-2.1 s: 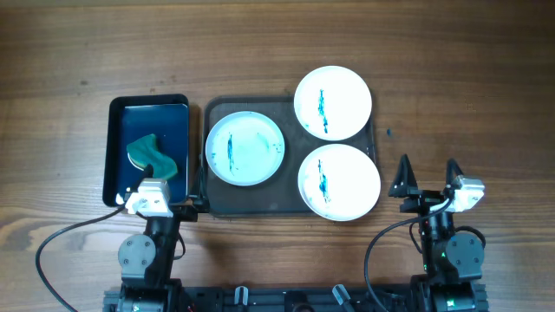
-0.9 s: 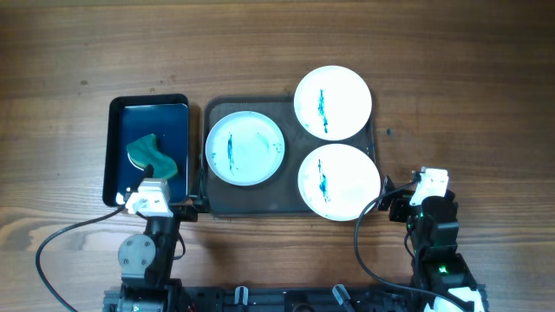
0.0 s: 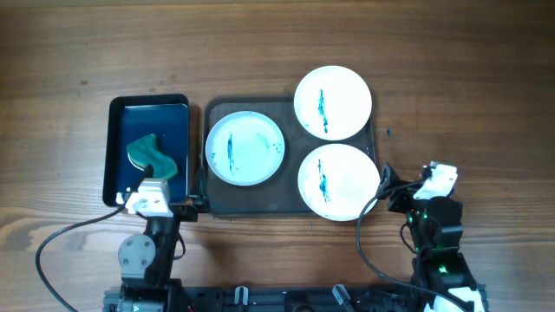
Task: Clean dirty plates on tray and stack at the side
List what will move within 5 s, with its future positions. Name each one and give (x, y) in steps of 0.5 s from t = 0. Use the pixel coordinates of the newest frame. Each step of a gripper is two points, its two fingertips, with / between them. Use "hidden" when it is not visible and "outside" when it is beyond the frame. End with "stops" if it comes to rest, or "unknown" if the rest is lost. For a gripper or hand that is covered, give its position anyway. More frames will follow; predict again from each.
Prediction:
green sponge: (152, 159) (152, 159) (152, 159) (152, 159) (152, 159) (152, 159) (152, 159) (155, 165) (163, 161) (193, 133) (232, 144)
robot's left gripper: (153, 165)/(198, 166) (144, 155)/(192, 156) (148, 106)/(199, 107) (178, 110)/(222, 111) (117, 139)/(157, 117) (122, 144)/(159, 123) (129, 148)/(162, 130) (150, 167)/(166, 156) (149, 156)/(150, 156) (199, 133)/(200, 133) (229, 142)/(229, 142)
robot's right gripper: (386, 165)/(425, 172) (367, 134)/(409, 123) (350, 114)/(387, 102) (302, 127)/(329, 124) (276, 148)/(292, 148) (280, 146)/(287, 146) (281, 145)/(282, 145) stops

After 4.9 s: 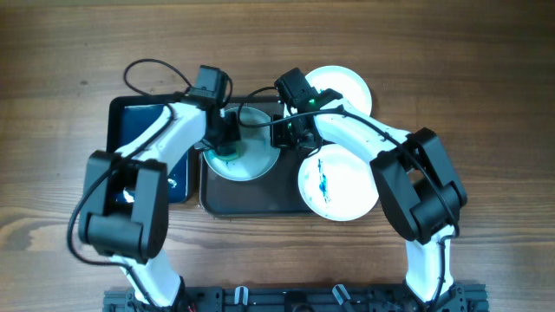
green sponge: (227, 144) (253, 142) (237, 147) (234, 148) (237, 148) (239, 147) (236, 139) (265, 140) (255, 140) (232, 141) (228, 133)
robot's left gripper: (227, 140)/(227, 139) (263, 144)/(263, 144) (220, 147)/(220, 147) (264, 143)/(264, 143) (233, 135)/(234, 135) (258, 153)/(259, 153) (243, 128)/(243, 128) (279, 144)/(279, 144) (236, 130)/(236, 130) (267, 154)/(267, 154) (226, 136)/(226, 136)

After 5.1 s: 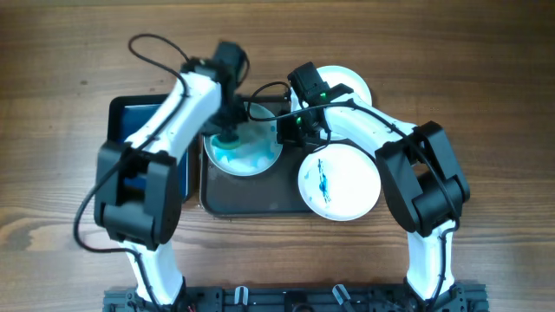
green sponge: (227, 132) (184, 104) (184, 104) (184, 104) (184, 105) (184, 106) (184, 106) (186, 106) (224, 128) (237, 145) (241, 134)
light blue plate: (244, 140) (267, 130) (270, 102) (265, 105) (248, 141) (245, 151) (245, 152) (250, 141) (251, 132) stops
robot's left gripper: (225, 128)/(225, 128) (183, 94)/(183, 94) (183, 93)/(183, 93) (183, 93)/(183, 92) (183, 94)/(183, 94) (183, 96)/(183, 96) (183, 95)/(183, 95) (184, 95)/(184, 95) (224, 121)/(224, 121) (231, 137)/(231, 137) (231, 115)/(231, 115)
robot's right gripper: (279, 141)/(280, 141) (306, 125)/(307, 125) (305, 106)/(305, 106) (303, 101)/(304, 101) (286, 146)/(287, 146) (279, 130)/(293, 127) (269, 129)/(277, 125) (285, 138)/(285, 138) (291, 134)/(291, 134) stops

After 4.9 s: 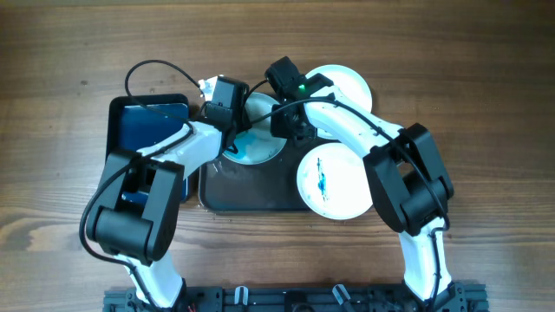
green sponge: (239, 133) (245, 140) (267, 131) (256, 130) (246, 130) (227, 122) (196, 104) (196, 108) (204, 119) (215, 113) (217, 110)
light blue plate: (250, 128) (247, 131) (245, 132) (244, 133) (243, 135) (251, 130) (273, 116) (277, 97) (321, 94) (435, 106) (422, 132)
robot's left gripper: (230, 115)/(230, 115) (250, 142)/(250, 142) (269, 133)/(269, 133) (235, 133)/(236, 133) (257, 151)/(257, 151) (208, 102)/(208, 101) (194, 94)/(195, 93) (195, 99)/(195, 98) (204, 108)/(204, 108) (216, 101)/(217, 101) (215, 98)/(216, 98)
robot's right gripper: (287, 132)/(288, 132) (281, 130)/(281, 130) (278, 132)/(278, 132) (276, 134)/(277, 134) (277, 135)/(277, 135) (277, 137)/(277, 137) (308, 105)/(308, 105) (302, 97)/(302, 96) (373, 95)/(373, 95) (465, 139)/(465, 139) (440, 151)/(452, 164)

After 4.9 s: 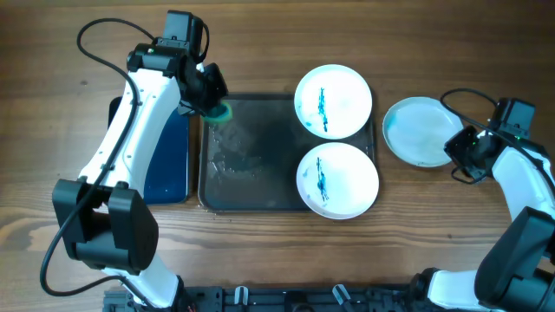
green sponge: (217, 110) (217, 109) (217, 109) (217, 109) (217, 110) (217, 111) (218, 113) (218, 118) (219, 124) (235, 138) (247, 150)
white plate: (337, 181) (337, 181) (337, 181) (333, 191) (268, 156) (250, 155) (241, 155) (242, 148) (242, 141) (244, 145) (246, 148)
robot's left gripper: (216, 99)/(216, 99) (215, 98)/(216, 98) (215, 98)/(216, 98) (215, 98)/(216, 98) (215, 99)/(215, 99) (215, 99)/(215, 99) (216, 101)/(216, 101) (214, 101)/(214, 101) (218, 114)/(218, 114) (233, 147)/(233, 147) (252, 141)/(252, 141)
robot's right gripper: (449, 148)/(459, 158) (380, 168)/(395, 174) (373, 190)/(381, 192) (372, 192)/(373, 192) (308, 153)/(308, 153) (276, 153)/(292, 154) (274, 140)/(283, 139) (269, 138)/(275, 137) (281, 144)/(281, 144) (284, 147)/(284, 147) (283, 149)/(283, 149)

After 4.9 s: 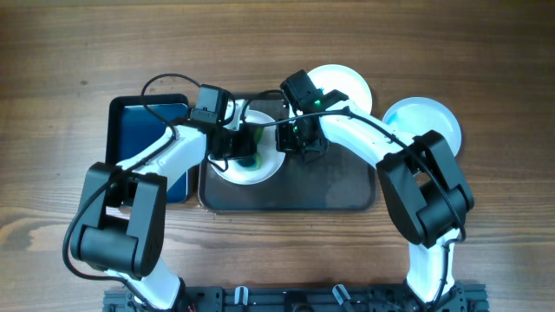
green sponge: (248, 149) (242, 153) (238, 155) (236, 156) (234, 155) (234, 153) (232, 148) (242, 154) (239, 156) (237, 146) (230, 131)
robot's left gripper: (255, 148)/(255, 148) (228, 143)/(228, 143) (235, 139)/(236, 139) (244, 157)/(245, 157) (231, 147)/(231, 147) (235, 135)/(235, 135) (245, 124)/(245, 124) (230, 160)/(231, 160) (227, 144)/(227, 144) (249, 148)/(249, 148) (228, 147)/(229, 147)

